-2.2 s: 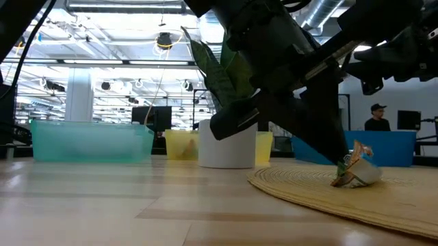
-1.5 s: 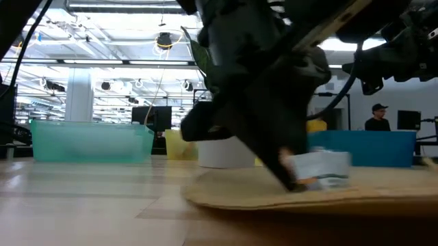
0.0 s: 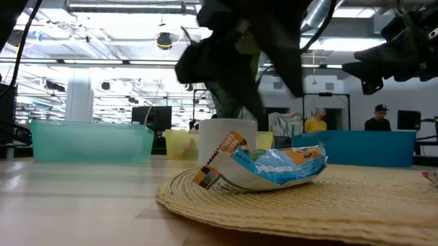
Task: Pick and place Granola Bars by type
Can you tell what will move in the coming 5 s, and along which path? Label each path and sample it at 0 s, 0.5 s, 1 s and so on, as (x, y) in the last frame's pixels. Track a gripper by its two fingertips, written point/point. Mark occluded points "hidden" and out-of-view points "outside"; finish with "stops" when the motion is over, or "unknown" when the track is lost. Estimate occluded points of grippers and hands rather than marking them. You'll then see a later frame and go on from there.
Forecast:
blue and orange granola bar: (262, 166) (261, 166) (259, 166) (266, 164) (305, 146) hidden hidden hidden hidden hidden (154, 8)
robot's left gripper: (262, 118)/(294, 99) (268, 146)/(303, 132) (267, 180)/(304, 173) (276, 179)/(285, 177) (324, 158)/(331, 156) (409, 15)/(415, 9) outside outside outside (212, 4)/(214, 2) (147, 17)/(149, 16)

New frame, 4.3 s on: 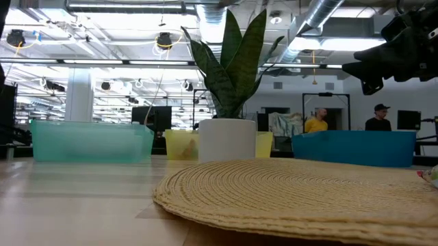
blue and orange granola bar: hidden (164, 8) (139, 10) (114, 42) (93, 99) (99, 107) (99, 125) (98, 143) (97, 151) (96, 153) (94, 154)
robot's left gripper: outside (172, 13)/(173, 13) (144, 16)/(145, 15) (120, 46)/(121, 46) (98, 103)/(98, 103) (105, 113)/(104, 113) (105, 137)/(104, 137) (107, 141)/(105, 142) (116, 126)/(113, 128) (145, 48)/(146, 45) outside

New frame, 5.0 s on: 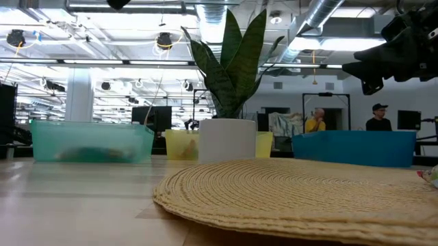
robot's left gripper: outside outside outside outside (89, 31)/(76, 19) (94, 14)/(83, 3) (105, 32)/(97, 24) (82, 37)/(68, 26) stops
robot's right gripper: (355, 60)/(345, 69) (355, 59)/(345, 68) (355, 60)/(345, 69) (355, 60)/(345, 69) (355, 60)/(345, 69) (355, 60)/(345, 69) (355, 60)/(345, 69) (355, 60)/(345, 69) (355, 60)/(345, 69) (353, 44)/(347, 62) (354, 6)/(349, 26)

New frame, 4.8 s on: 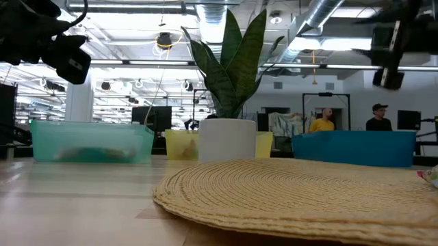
pink and white granola bar: (433, 178) (433, 178) (433, 178) (433, 178) (433, 178) (433, 178) (431, 177) (428, 143) hidden hidden hidden
robot's right gripper: (351, 31)/(348, 50) outside outside outside outside outside/(437, 148) outside/(426, 167) (437, 163)/(437, 163) (341, 0)/(340, 1) outside outside

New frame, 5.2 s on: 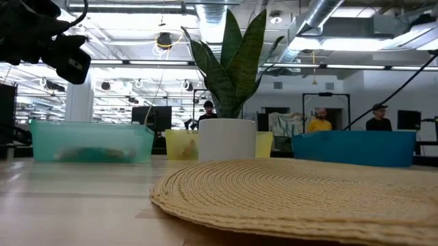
pink and white granola bar: hidden (265, 7) (257, 23) hidden hidden (237, 109) (239, 118) hidden hidden hidden hidden
robot's right gripper: outside outside (262, 14)/(263, 15) (251, 52)/(251, 53) (240, 64)/(241, 64) (243, 104)/(243, 104) (243, 113)/(246, 116) (241, 111)/(248, 118) (237, 92)/(244, 102) (257, 44)/(260, 53) (309, 15)/(305, 24)

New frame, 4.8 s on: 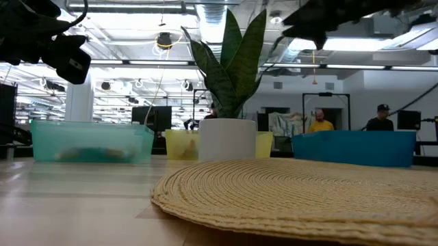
robot's right gripper: (285, 28)/(284, 36) (341, 10)/(333, 20) (383, 18)/(368, 28) (400, 16)/(382, 26) (415, 28)/(394, 36) (413, 28)/(393, 39) stops

